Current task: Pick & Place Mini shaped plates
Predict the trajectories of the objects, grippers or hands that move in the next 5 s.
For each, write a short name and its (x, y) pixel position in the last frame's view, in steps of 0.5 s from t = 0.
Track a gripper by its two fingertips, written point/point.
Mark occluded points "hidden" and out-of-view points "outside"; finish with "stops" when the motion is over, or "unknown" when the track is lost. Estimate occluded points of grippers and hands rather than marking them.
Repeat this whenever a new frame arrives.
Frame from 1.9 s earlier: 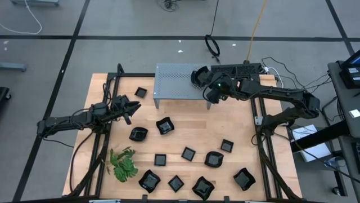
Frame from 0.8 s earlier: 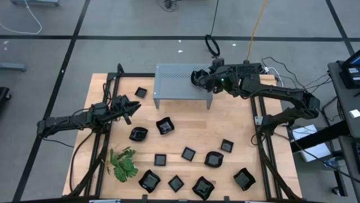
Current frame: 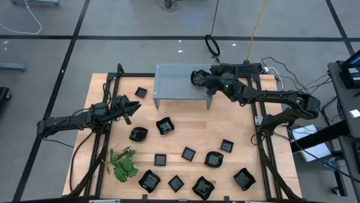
robot's right gripper: (208, 72)/(209, 69) (211, 71)/(213, 68) (207, 74)/(209, 71) (208, 74)/(210, 71) (209, 73)/(212, 71) (208, 77)/(210, 75) (209, 73)/(212, 71) (207, 76)/(211, 75) (206, 78)/(210, 77) (206, 76)/(209, 75) (203, 77)/(205, 75)

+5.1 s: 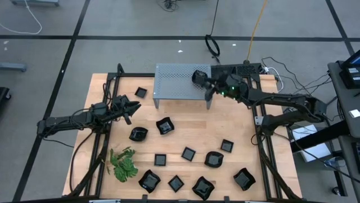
small black square dish: (227, 145) (227, 145) (227, 145) (226, 148) (227, 151) (227, 152) (227, 151) (225, 148) (210, 136) (194, 124) (190, 124)
robot's right gripper: (201, 82)/(203, 79) (213, 123)/(215, 118) (226, 139)/(227, 135) (227, 143)/(228, 139) (227, 146)/(227, 142) (225, 147)/(226, 144) (226, 148)/(226, 145) (223, 145)/(223, 145) (208, 128)/(208, 128) (193, 119)/(193, 119) (190, 118)/(191, 117)

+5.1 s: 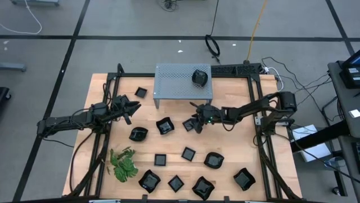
black rounded bowl: (214, 160) (214, 160) (214, 160) (212, 158) (207, 154) (201, 110) (203, 75) (201, 67) (201, 72) (200, 75) (200, 77)
robot's right gripper: (190, 119)/(191, 116) (205, 146)/(205, 143) (212, 154)/(213, 149) (213, 154)/(213, 150) (208, 149)/(208, 149) (202, 103)/(202, 103) (212, 70)/(213, 70) (209, 67)/(209, 67) (208, 71)/(208, 71) (207, 71)/(208, 71) (198, 78)/(201, 75)

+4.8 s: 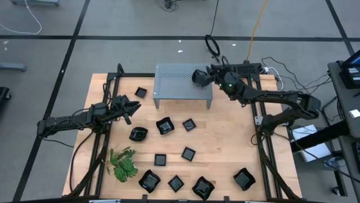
robot's right gripper: (206, 67)/(210, 65) (201, 121)/(202, 118) (223, 156)/(223, 153) (238, 170)/(237, 167) (239, 175)/(238, 172) (239, 171)/(238, 169) (230, 177)/(229, 175) (222, 172)/(220, 169) (218, 166)/(216, 162) (250, 177)/(248, 172) (249, 178)/(245, 174)

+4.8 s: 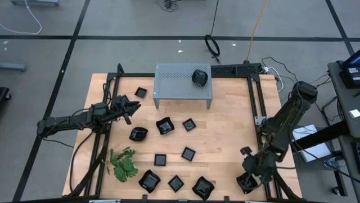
black wavy square bowl: (247, 183) (247, 183) (241, 182) (218, 154) (206, 134) stops
robot's left gripper: (140, 102)/(141, 105) (140, 102)/(141, 105) (140, 102)/(141, 105) (140, 102)/(141, 105) (140, 102)/(141, 105) (140, 102)/(141, 105) (140, 102)/(141, 105) (140, 103)/(141, 106) (154, 109)/(155, 112) (166, 126)/(166, 132) (168, 127)/(169, 134)
robot's right gripper: (249, 176)/(247, 172) (247, 178)/(244, 174) (244, 178)/(244, 177) (214, 150)/(214, 150) (208, 128)/(208, 128) (208, 127)/(209, 125) (205, 123)/(206, 119) (208, 115)/(209, 112) (208, 113)/(209, 109) (211, 116)/(211, 112) (211, 117)/(212, 113)

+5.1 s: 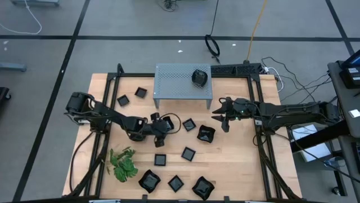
black wavy square bowl: (206, 134) (206, 134) (206, 134) (206, 134) (206, 134) (206, 134) (206, 134) (205, 132) (202, 124) (198, 116) (164, 69)
black wavy square bowl: (165, 125) (175, 127) (183, 101) (177, 92) (171, 83) (165, 76) stops
robot's left gripper: (168, 127)/(169, 133) (176, 136)/(176, 136) (184, 107)/(184, 108) (170, 83)/(170, 83) (169, 81)/(171, 84) (184, 101)/(184, 109) (200, 134)/(198, 140) (204, 139)/(202, 145) (203, 141)/(203, 141) (197, 122)/(197, 122) (167, 77)/(167, 78)

